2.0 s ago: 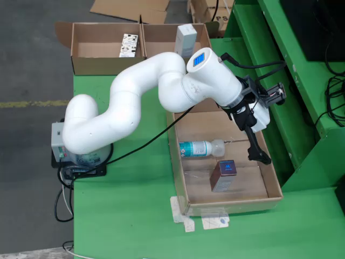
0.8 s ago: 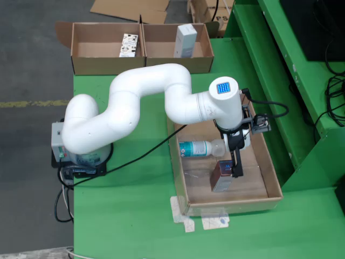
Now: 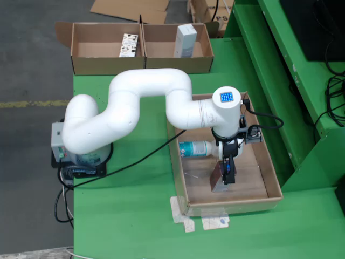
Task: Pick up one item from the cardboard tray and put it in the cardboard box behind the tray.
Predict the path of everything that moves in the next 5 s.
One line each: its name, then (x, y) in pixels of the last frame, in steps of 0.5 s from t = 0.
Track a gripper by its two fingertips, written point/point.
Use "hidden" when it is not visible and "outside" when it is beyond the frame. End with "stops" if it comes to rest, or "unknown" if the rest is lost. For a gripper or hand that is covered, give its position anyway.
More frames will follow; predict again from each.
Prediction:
robot gripper: (230, 183)/(226, 149) (230, 185)/(226, 151) (229, 187)/(226, 154) (229, 189)/(226, 156) (229, 189)/(226, 156) (229, 188)/(226, 158) (228, 184)/(226, 162) stops

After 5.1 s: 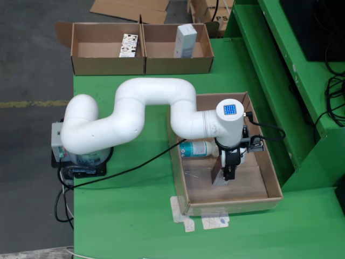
dark red carton: (224, 169) (221, 166) (225, 161) (224, 158) (228, 152) (250, 135) (268, 121) (268, 120) (260, 110) (251, 98) (238, 92)
robot gripper: (229, 179)/(227, 163) (226, 176)/(225, 161) (229, 170)/(227, 155) (228, 167)/(227, 151) (232, 160)/(230, 145) (253, 143)/(250, 128) (270, 129)/(266, 114) (270, 128)/(266, 113) (262, 117)/(258, 103) (252, 105)/(249, 91) (240, 98)/(237, 85)

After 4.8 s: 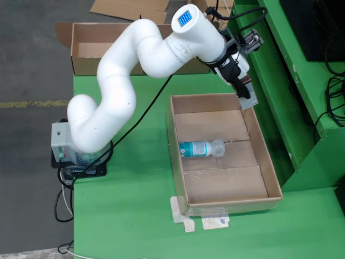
dark red carton: (245, 91) (228, 93) (217, 86) (211, 70) (203, 51) (198, 32) (196, 15) (191, 4) hidden (184, 3) (183, 26)
tall white carton: hidden hidden (185, 43) (185, 43) (185, 43) (185, 43) (185, 43) (185, 43) (185, 43) (185, 43) (171, 48)
robot gripper: (246, 97)/(243, 84) (231, 97)/(228, 85) (220, 90)/(218, 78) (215, 73)/(212, 62) (208, 53)/(204, 43) (203, 33)/(199, 24) (202, 21)/(198, 12) outside outside outside outside

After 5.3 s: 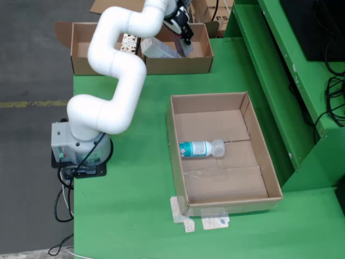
dark red carton: (182, 43) (184, 51) (183, 52) stops
robot gripper: (188, 44)/(183, 36) (187, 54)/(183, 45) (187, 56)/(182, 47) (187, 56)/(182, 47) (187, 57)/(180, 46) (190, 58)/(175, 43) (192, 58)/(170, 42) stops

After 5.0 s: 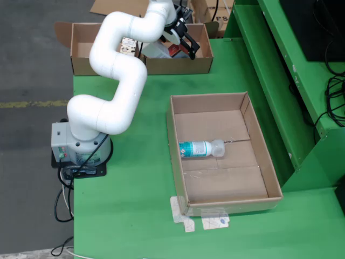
robot gripper: (192, 58)/(170, 42) (202, 46)/(179, 29) (218, 26)/(195, 9) (226, 23)/(205, 4) (228, 40)/(212, 16) (229, 69)/(218, 41) (227, 90)/(219, 59) (222, 103)/(217, 71) (214, 118)/(211, 86) (204, 133)/(202, 101) (195, 145)/(194, 112)

